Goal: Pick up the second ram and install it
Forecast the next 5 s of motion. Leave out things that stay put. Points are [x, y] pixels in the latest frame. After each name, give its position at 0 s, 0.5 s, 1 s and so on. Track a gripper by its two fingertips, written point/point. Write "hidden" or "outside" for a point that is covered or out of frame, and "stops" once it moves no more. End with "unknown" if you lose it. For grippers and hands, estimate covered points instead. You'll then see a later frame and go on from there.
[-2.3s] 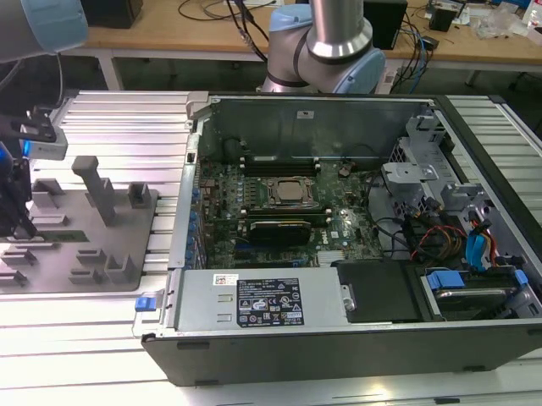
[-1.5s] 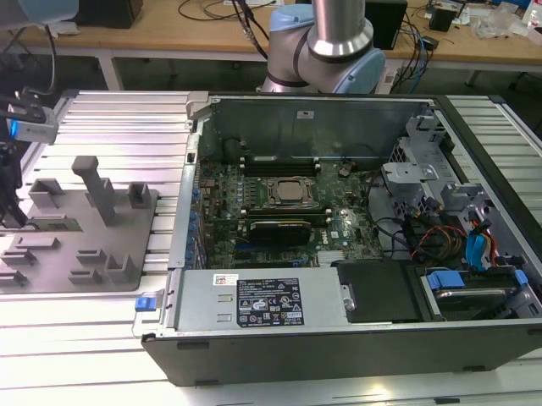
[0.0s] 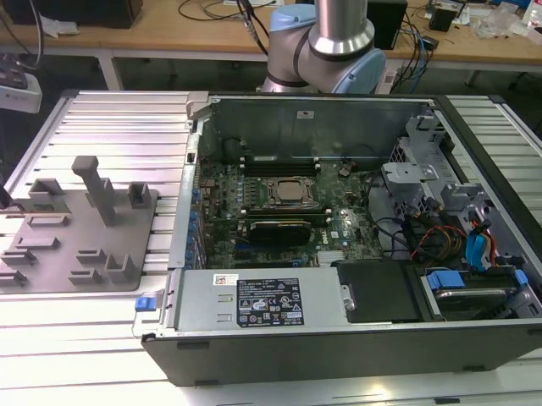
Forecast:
green RAM stick: [16, 206] [12, 196] [8, 187] [5, 177] [1, 168] [0, 160] [0, 153] [0, 146] [0, 145] [2, 145] [10, 145]
gripper: [3, 218]/[3, 218] outside outside outside outside outside outside outside outside outside outside

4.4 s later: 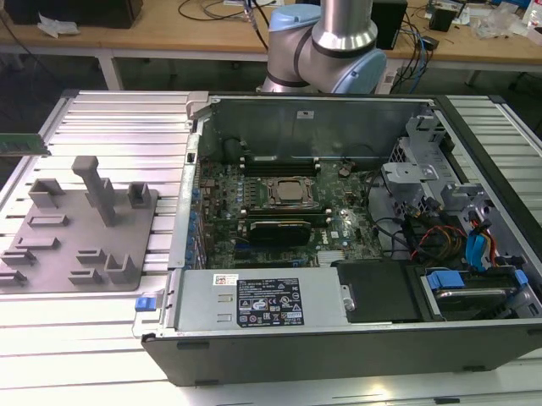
green RAM stick: [0, 145] [8, 145] [26, 145] [56, 145] [87, 145] [117, 145] [147, 145] [178, 145] [208, 145] [236, 145] [262, 145]
gripper: outside outside [13, 158]/[13, 158] [46, 157]/[46, 157] [67, 157]/[67, 157] [94, 157]/[94, 157] [137, 157]/[137, 157] [168, 157]/[168, 157] [193, 156]/[193, 156] [225, 156]/[225, 156] [252, 156]/[252, 156]

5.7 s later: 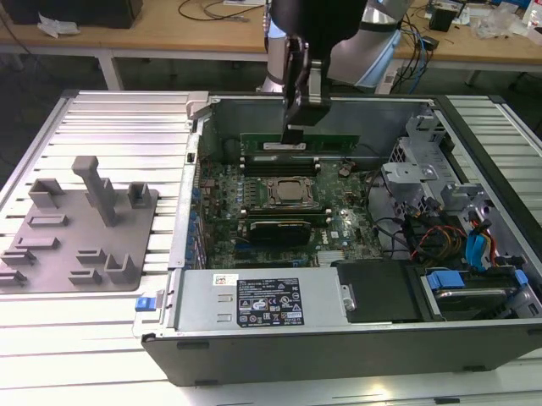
green RAM stick: [299, 145] [302, 136] [303, 134] [302, 135] [300, 139] [297, 144] [293, 149] [291, 151] [289, 156] [287, 164] [288, 168]
gripper: [288, 155]/[288, 155] [292, 146]/[292, 146] [292, 142]/[292, 142] [291, 145]/[291, 145] [289, 150]/[289, 150] [286, 153]/[286, 153] [283, 157]/[283, 157] [280, 161]/[280, 161] [278, 163]/[278, 163] [276, 172]/[276, 172] [277, 176]/[277, 176]

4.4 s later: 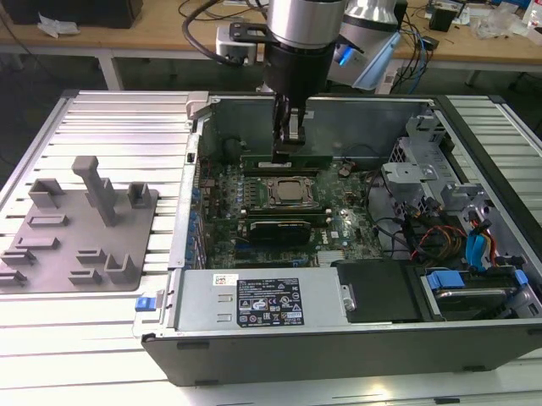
green RAM stick: [286, 163] [288, 167] [288, 171] [288, 175] [288, 175] [288, 175] [288, 178] [287, 183] [287, 187] [287, 191] [286, 195]
gripper: [276, 170]/[276, 170] [276, 176]/[276, 176] [278, 180]/[278, 180] [278, 184]/[278, 184] [278, 184]/[278, 184] [278, 184]/[278, 184] [278, 184]/[278, 184] [277, 191]/[277, 191] [276, 195]/[276, 195] [275, 201]/[275, 201] [276, 203]/[276, 203]

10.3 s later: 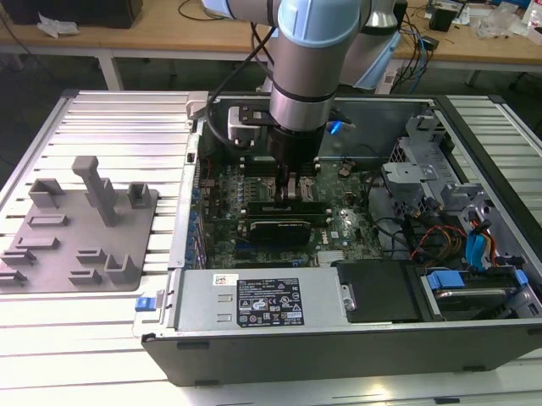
gripper: [277, 215]/[277, 215] [277, 217]/[277, 217] [277, 218]/[277, 218] [277, 218]/[277, 218] [277, 216]/[277, 219] [278, 207]/[278, 210] [278, 204]/[279, 207] [285, 204]/[285, 207] stops

